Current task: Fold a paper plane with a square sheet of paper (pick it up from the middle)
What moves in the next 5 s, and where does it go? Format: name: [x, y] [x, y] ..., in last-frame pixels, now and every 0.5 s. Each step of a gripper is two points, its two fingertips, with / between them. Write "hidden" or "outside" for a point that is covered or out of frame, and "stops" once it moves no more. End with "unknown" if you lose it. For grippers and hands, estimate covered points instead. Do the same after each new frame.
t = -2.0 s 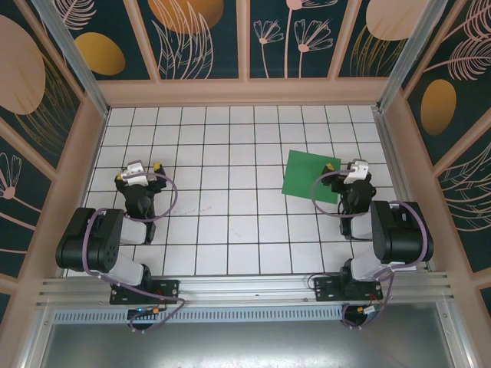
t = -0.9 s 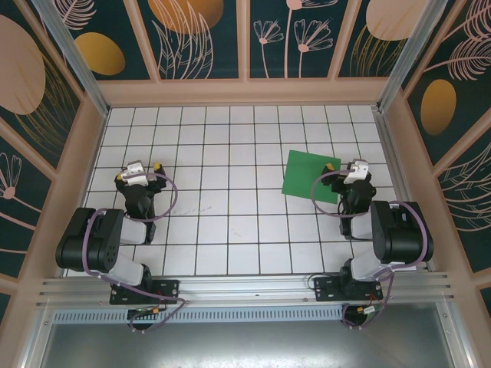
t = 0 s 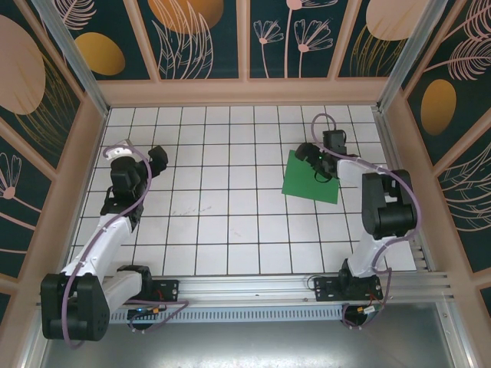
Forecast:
green square paper sheet: [311, 176] [303, 176] [275, 190] [264, 196] [261, 195] [253, 192] [245, 188] [243, 189] [246, 191] [248, 193] [250, 195]
robot's left gripper: [133, 160]/[157, 149] [138, 165]/[162, 154] [139, 167]/[162, 156] [139, 169]/[163, 157] [140, 170]/[163, 158] [141, 170]/[165, 159] [169, 179]/[186, 167] [214, 189]/[223, 179] [232, 193]/[236, 186] [236, 188]/[237, 186] [240, 188]/[240, 188]
robot's right gripper: [300, 153]/[317, 165] [282, 159]/[299, 169] [240, 185]/[260, 189] [250, 193]/[275, 191] [252, 195]/[276, 192] [256, 193]/[274, 191] [244, 185]/[251, 187] [245, 182]/[250, 186] [248, 185]/[253, 190] [249, 186]/[253, 191] [252, 190]/[260, 198]

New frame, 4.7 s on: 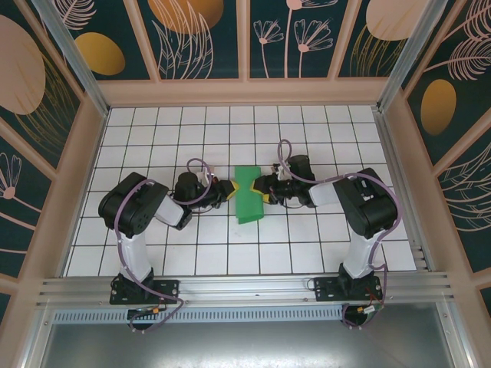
green square paper sheet: [249, 194] [251, 196] [254, 198] [257, 200] stops
robot's left gripper: [238, 187]/[238, 187] [241, 189]/[241, 189] [246, 193]/[246, 192] [246, 193]/[246, 192] [231, 183]/[240, 176] [205, 184]/[226, 174] [209, 184]/[228, 176] [223, 187]/[237, 182] [233, 190]/[241, 187] [238, 191]/[245, 188] [244, 192]/[250, 190]
robot's right gripper: [251, 188]/[255, 194] [253, 190]/[264, 199] [260, 193]/[272, 199] [261, 197]/[272, 201] [264, 198]/[272, 201] [263, 201]/[272, 202] stops

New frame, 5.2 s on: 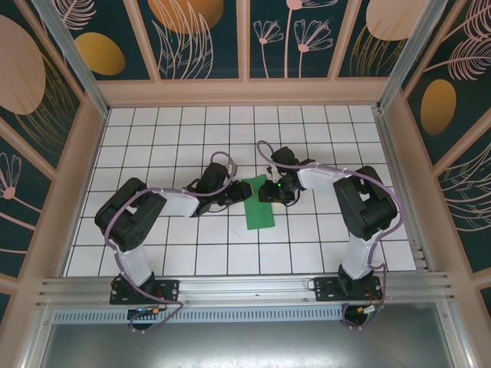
robot's right gripper: [262, 203]/[273, 203] [262, 203]/[273, 203] [262, 202]/[272, 202] [267, 185]/[279, 187] [261, 188]/[261, 188] [258, 197]/[259, 197] [264, 198]/[265, 198] [279, 195]/[279, 195] [263, 195]/[263, 195] [278, 188]/[279, 188] [263, 187]/[263, 187]

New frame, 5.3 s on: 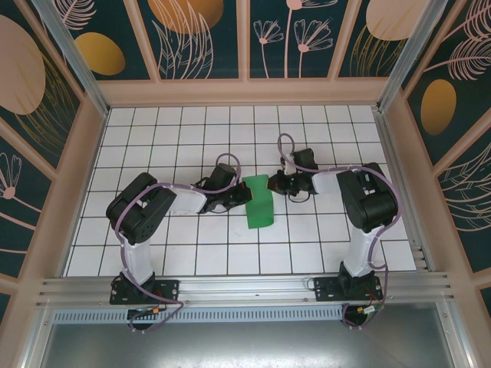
green square paper sheet: [259, 201] [259, 201] [259, 202] [259, 202] [259, 202] [259, 202] [259, 202] [259, 202] [253, 203] [244, 205] [243, 205]
robot's left gripper: [249, 198]/[250, 197] [249, 198]/[250, 197] [249, 198]/[249, 198] [249, 198]/[249, 198] [249, 198]/[249, 198] [249, 198]/[249, 198] [249, 198]/[250, 198] [249, 198]/[250, 198] [249, 197]/[249, 197] [230, 199]/[231, 199] [250, 189]/[251, 189]
robot's right gripper: [268, 186]/[268, 186] [263, 178]/[264, 178] [267, 175]/[267, 175] [271, 177]/[271, 178] [266, 206]/[266, 206] [272, 217]/[273, 217] [264, 205]/[265, 205] [265, 218]/[265, 218] [276, 225]/[276, 225] [262, 201]/[262, 202] [256, 203]/[257, 203]

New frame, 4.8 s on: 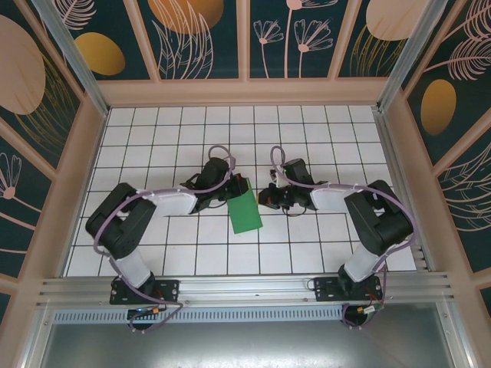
robot's left gripper: [246, 186]/[247, 185] [252, 189]/[252, 189] [253, 193]/[253, 193] [252, 194]/[252, 194] [252, 194]/[252, 193] [252, 193]/[252, 193] [253, 191]/[253, 191] [257, 194]/[258, 194] [256, 197]/[256, 197] [253, 192]/[254, 192] [250, 184]/[250, 184]
robot's right gripper: [257, 201]/[257, 201] [256, 206]/[256, 206] [255, 208]/[255, 208] [255, 207]/[255, 207] [256, 212]/[256, 212] [255, 217]/[255, 217] [262, 227]/[262, 227] [258, 213]/[259, 213] stops

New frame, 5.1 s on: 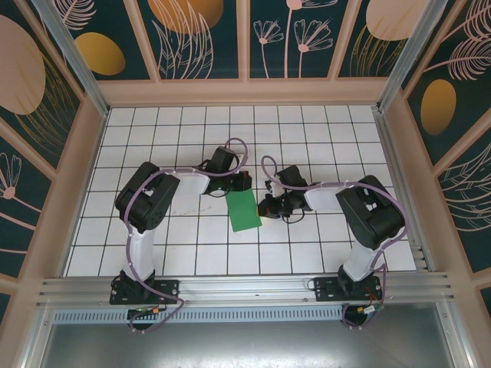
robot's left gripper: [249, 183]/[250, 183] [249, 180]/[249, 180] [234, 161]/[235, 161] [191, 161]/[210, 153] [182, 196]/[203, 183] [205, 204]/[223, 193] [222, 215]/[237, 204] [227, 215]/[242, 205] [227, 215]/[243, 206] [233, 209]/[248, 202] [232, 196]/[248, 191]
robot's right gripper: [259, 215]/[259, 215] [259, 215]/[259, 215] [258, 215]/[259, 215] [243, 207]/[243, 207] [229, 184]/[230, 184] [244, 181]/[245, 181] [249, 180]/[249, 180] stops

